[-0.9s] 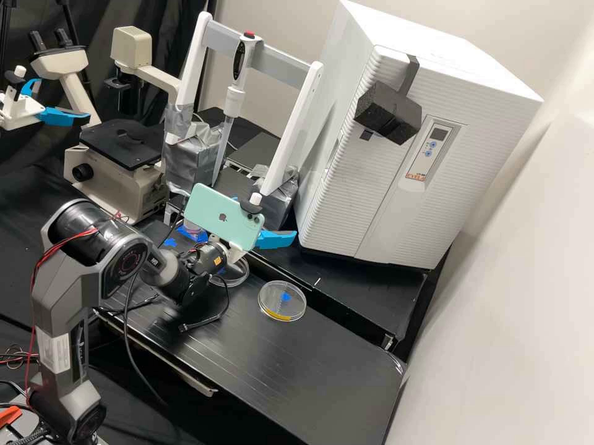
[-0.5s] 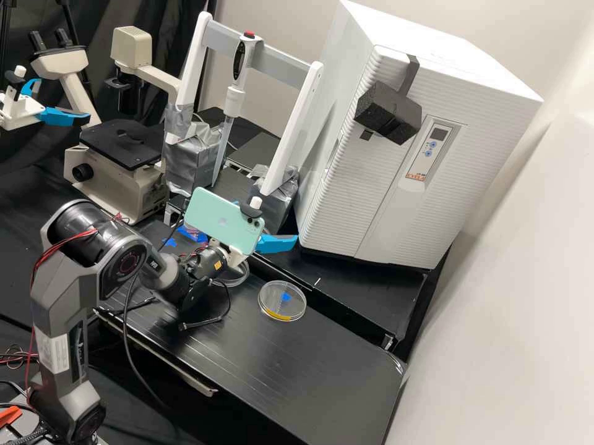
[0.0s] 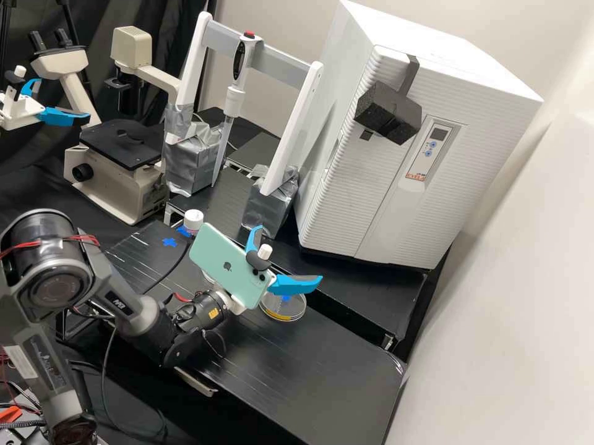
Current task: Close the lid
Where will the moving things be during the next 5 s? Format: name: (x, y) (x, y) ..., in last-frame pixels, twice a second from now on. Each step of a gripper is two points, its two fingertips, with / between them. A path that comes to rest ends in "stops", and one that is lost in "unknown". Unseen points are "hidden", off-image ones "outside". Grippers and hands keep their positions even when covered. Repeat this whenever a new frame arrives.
clear petri dish lid: (282, 301) (282, 301) (282, 301) (282, 301) (282, 301) (282, 301) (287, 303) (288, 303) (289, 303) (291, 304) (295, 305)
robot's right gripper: (322, 289)/(269, 239) (317, 319)/(267, 263) (315, 332)/(267, 277) (316, 331)/(266, 278) (318, 333)/(268, 281) (319, 332)/(268, 281) (324, 338)/(276, 286) (324, 341)/(278, 287) (321, 328)/(289, 292) stops

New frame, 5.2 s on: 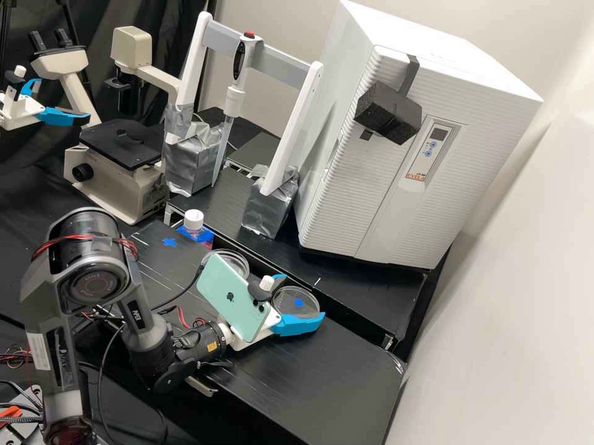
clear petri dish lid: (296, 305) (294, 302) (252, 269) (233, 249) (223, 252) (226, 256) (216, 249) (214, 255) (219, 260) (222, 261) (228, 265)
robot's right gripper: (321, 326)/(290, 291) (318, 322)/(287, 285) (278, 281)/(240, 251) (263, 260)/(221, 235) (248, 257)/(205, 238) (259, 267)/(217, 246) (250, 255)/(206, 235) (248, 262)/(204, 243) (250, 268)/(207, 249) (255, 275)/(213, 254) (266, 285)/(215, 257)

